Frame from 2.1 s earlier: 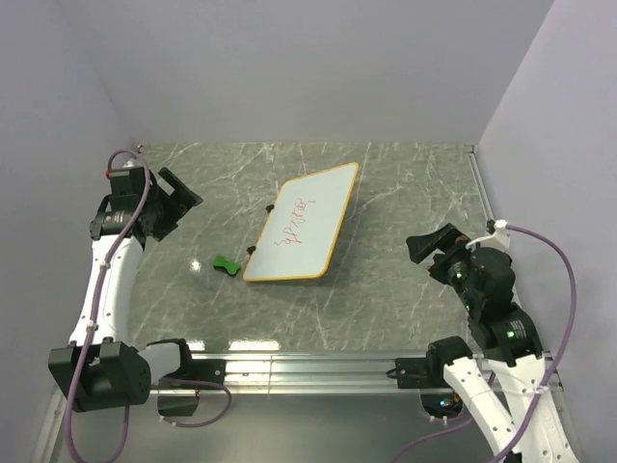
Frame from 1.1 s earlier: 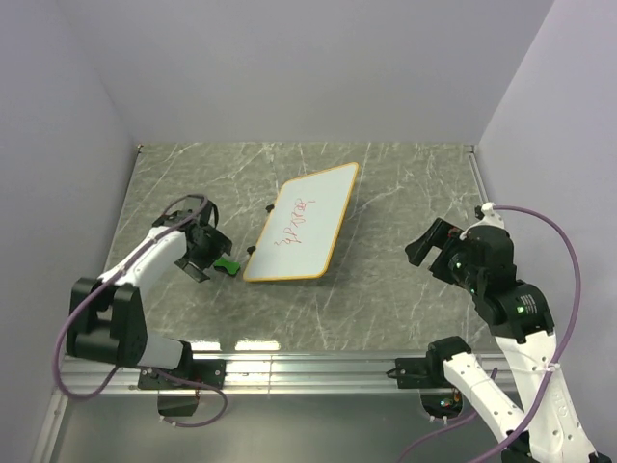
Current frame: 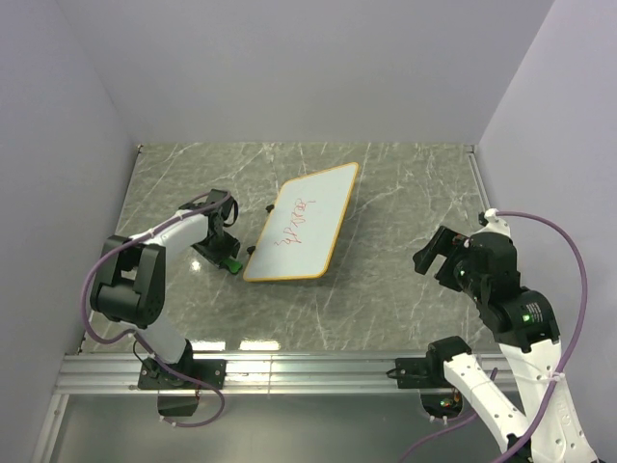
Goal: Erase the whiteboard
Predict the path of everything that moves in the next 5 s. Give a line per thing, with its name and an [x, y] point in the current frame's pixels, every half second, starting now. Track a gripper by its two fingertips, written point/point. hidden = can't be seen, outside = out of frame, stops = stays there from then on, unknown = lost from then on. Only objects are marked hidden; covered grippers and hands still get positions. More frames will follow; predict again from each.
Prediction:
green eraser: [229, 263] [229, 263] [221, 229] [257, 189] [289, 220] [287, 237] [264, 249] [272, 240] [307, 214] [299, 213] [299, 210]
robot's left gripper: [225, 266]/[233, 257] [230, 263]/[230, 262] [218, 234]/[218, 233] [264, 184]/[264, 184] [296, 219]/[296, 219] [300, 234]/[301, 234] [263, 251]/[263, 251] [278, 235]/[278, 235] [311, 213]/[312, 213] [291, 217]/[291, 217] [314, 206]/[314, 206]
robot's right gripper: [416, 255]/[450, 269] [417, 255]/[450, 269] [397, 235]/[428, 245] [343, 227]/[369, 237] [322, 230]/[332, 234] [323, 229]/[323, 229] [322, 226]/[322, 226] [322, 226]/[322, 226] [326, 229]/[327, 229] stops

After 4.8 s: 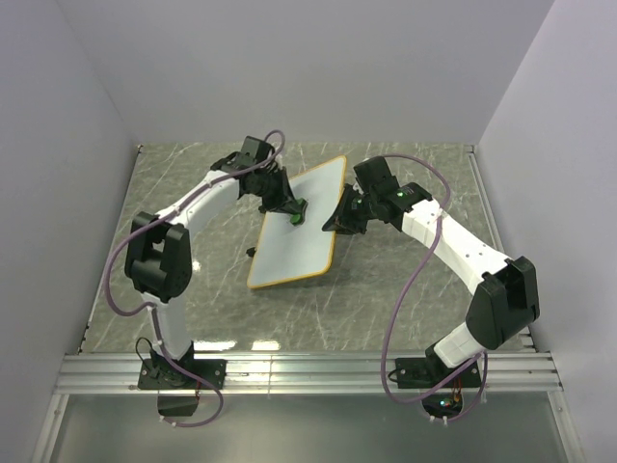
green eraser: [299, 212] [299, 205] [276, 213] [294, 213] [292, 199] [283, 201] [315, 193] [263, 186] [228, 208] [208, 248] [215, 248]
robot's left gripper: [301, 212]/[301, 212] [307, 204]/[307, 204] [278, 215]/[278, 215] [300, 214]/[300, 214] [288, 200]/[288, 200] [285, 201]/[285, 201] [325, 196]/[326, 196] [282, 196]/[282, 196] [225, 199]/[225, 199] [202, 249]/[211, 245] [193, 244]/[223, 231]
robot's right gripper: [326, 229]/[328, 230] [326, 230]/[329, 231] [326, 229]/[328, 230] [325, 230]/[328, 231] [326, 230]/[329, 231] [325, 230]/[329, 231] [327, 232]/[332, 234] [324, 228]/[328, 229] [316, 231]/[343, 238] [349, 194]/[379, 201] [365, 232]/[396, 238]

